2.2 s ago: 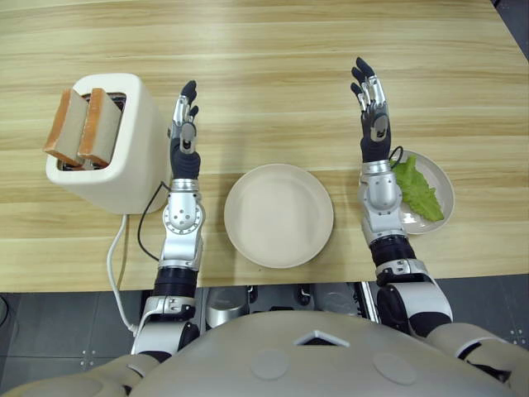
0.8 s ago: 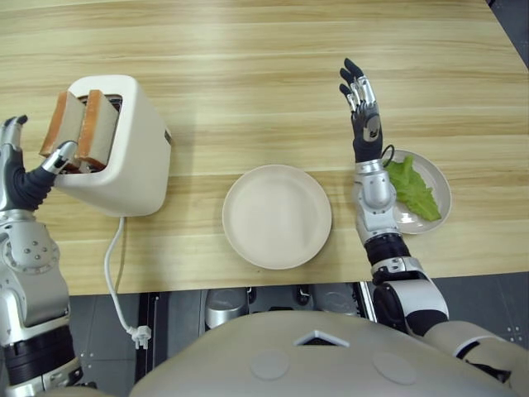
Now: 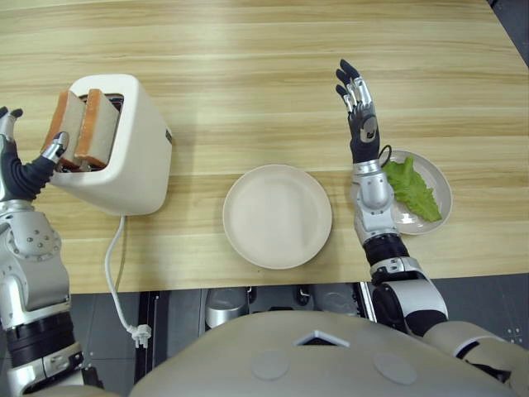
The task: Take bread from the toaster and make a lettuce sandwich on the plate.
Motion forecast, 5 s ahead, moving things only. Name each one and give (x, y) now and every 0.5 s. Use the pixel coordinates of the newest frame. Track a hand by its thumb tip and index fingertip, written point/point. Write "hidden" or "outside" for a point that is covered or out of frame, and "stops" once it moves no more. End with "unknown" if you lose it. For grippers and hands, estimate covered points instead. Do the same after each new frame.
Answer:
bread slice: (72, 134) (66, 126) (52, 103) (61, 17) (164, 104) (266, 191) (285, 210) stops
green lettuce leaf: (410, 188) (410, 188) (410, 188) (410, 188) (410, 188) (410, 188) (408, 187) (405, 184) (403, 182) (357, 157) (316, 174)
left robot hand: (64, 135)/(20, 112) (56, 131)/(40, 118) (35, 101)/(15, 86) (18, 2)/(4, 0) (137, 87)/(128, 80) (256, 172)/(253, 160) (281, 188)/(275, 164) (274, 177)/(266, 141) (271, 170)/(263, 133) (261, 153)/(251, 113) (218, 124)/(200, 68)
right robot hand: (370, 119)/(342, 60) (370, 119)/(342, 60) (370, 119)/(342, 60) (403, 128)/(394, 34) (409, 154)/(415, 83) (416, 180)/(436, 132) (403, 198)/(422, 155) (406, 203)/(410, 178) (418, 190)/(412, 170) (377, 162)/(365, 140) (334, 178)/(320, 160)

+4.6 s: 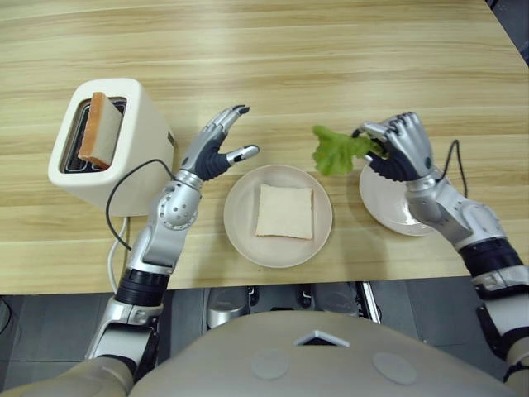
bread slice: (103, 134) hidden hidden (103, 134) (103, 134) (105, 132) (102, 119) (114, 73) (267, 115) (290, 194) (289, 204)
green lettuce leaf: (345, 151) (309, 180) (272, 210) stops
left robot hand: (258, 149)/(248, 108) (208, 118)/(188, 58) (159, 87)/(129, 7) (95, 73)/(45, 0) (83, 87)/(28, 26) (100, 117)/(63, 82) (105, 128)/(82, 113) (102, 72)/(79, 57) (252, 104)/(240, 85) (282, 171)/(278, 159) (285, 182)/(282, 171)
right robot hand: (366, 156)/(354, 134) (326, 184)/(312, 167) (286, 211)/(270, 199) (282, 227)/(264, 187) (298, 220)/(278, 165) (304, 204)/(289, 143) (310, 192)/(297, 125) (317, 184)/(308, 115) (367, 138)/(381, 61) (378, 135)/(393, 60) (365, 149)/(376, 79)

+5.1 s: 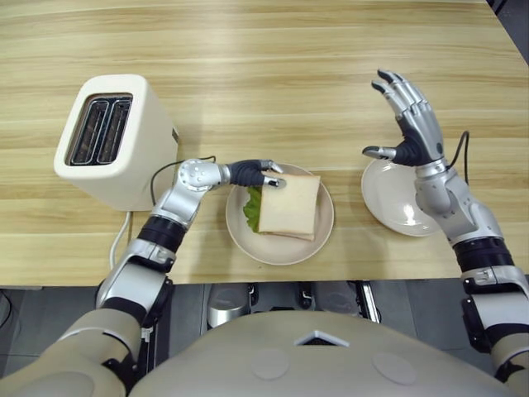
bread slice: (288, 213) (288, 213) (288, 213) (287, 211) (287, 208) (289, 207) (292, 209) (291, 201) (291, 169) (292, 133) (299, 121)
bread slice: (289, 204) (290, 206) (289, 206) (287, 206) (286, 203) (289, 201) (293, 203) (291, 195) (291, 164) (290, 129) (297, 116)
green lettuce leaf: (276, 208) (277, 207) (277, 205) (277, 202) (278, 199) (281, 197) (284, 198) (283, 190) (285, 160) (287, 127) (295, 115)
round beige plate: (278, 216) (279, 213) (278, 210) (278, 207) (279, 203) (281, 202) (284, 203) (284, 196) (286, 163) (289, 129) (297, 118)
left robot hand: (285, 183)/(282, 171) (286, 185)/(281, 174) (285, 187)/(281, 175) (286, 147)/(285, 117) (275, 99)/(266, 29) (254, 151)/(246, 92) (245, 241)/(257, 227) (239, 271)/(249, 263) (250, 218)/(257, 208) (253, 175)/(258, 165) (241, 153)/(252, 118)
right robot hand: (363, 151)/(372, 83) (336, 218)/(317, 158) (312, 258)/(278, 208) (297, 257)/(269, 214) (297, 248)/(270, 205) (315, 230)/(294, 201) (339, 249)/(330, 242) (331, 278)/(318, 272) (312, 228)/(303, 222) (298, 188)/(292, 182) (318, 158)/(297, 127)

